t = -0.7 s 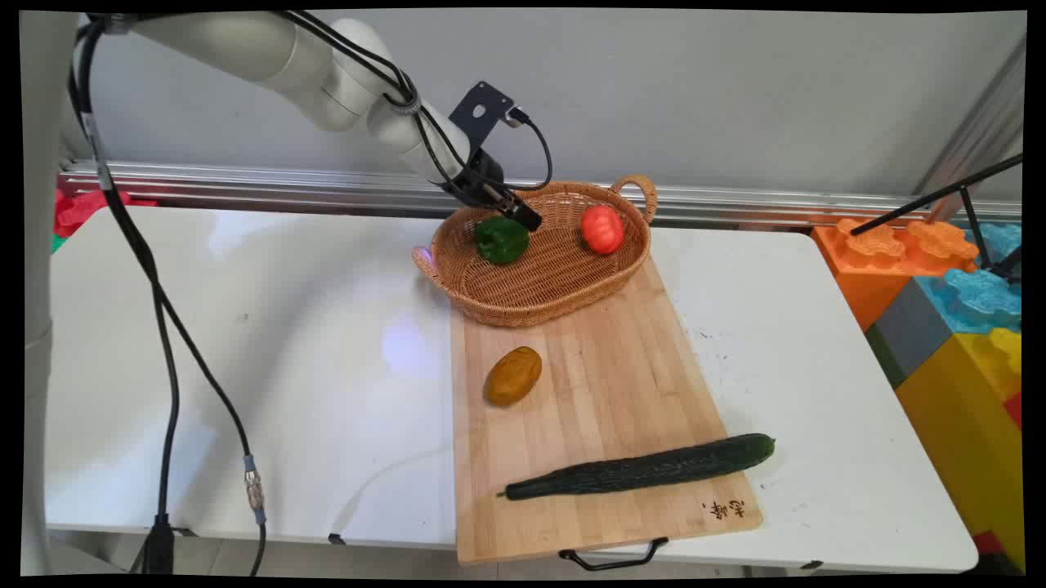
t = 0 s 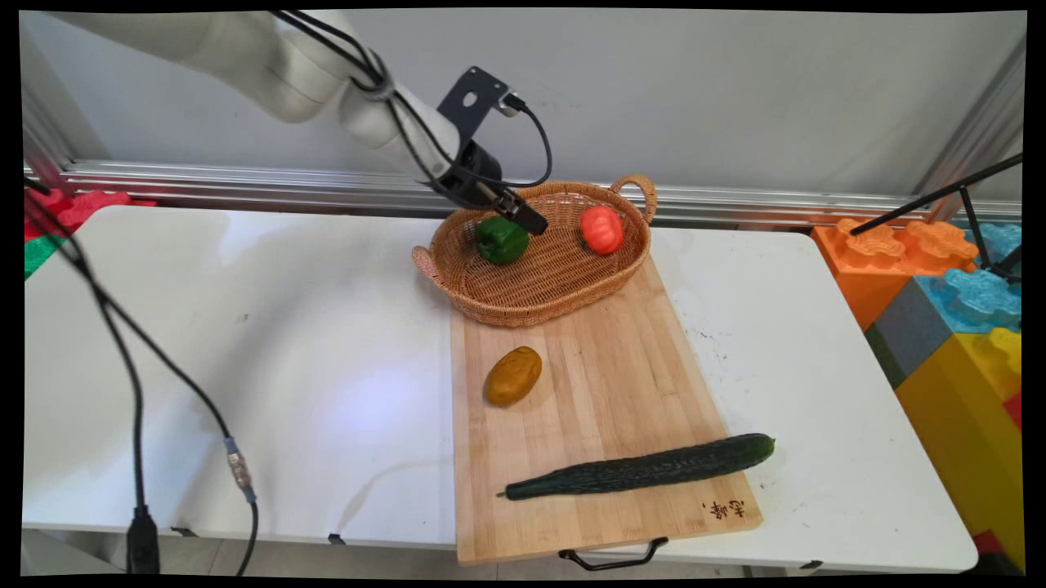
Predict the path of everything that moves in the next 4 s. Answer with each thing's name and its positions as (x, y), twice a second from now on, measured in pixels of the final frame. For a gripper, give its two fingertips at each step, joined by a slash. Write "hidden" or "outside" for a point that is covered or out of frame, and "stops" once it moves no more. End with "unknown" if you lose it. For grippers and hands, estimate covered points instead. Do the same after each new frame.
yellow-brown potato: (513, 376) (513, 376) (513, 376) (514, 376) (516, 376) (527, 356) (545, 323) (550, 254) (547, 198)
black robot gripper: (541, 230)/(536, 220) (527, 286)/(523, 276) (513, 342)/(509, 331) (505, 389)/(500, 375) (521, 397)/(510, 370) (536, 381)/(522, 348) (550, 348)/(535, 315) (553, 278)/(537, 244) (551, 220)/(533, 186)

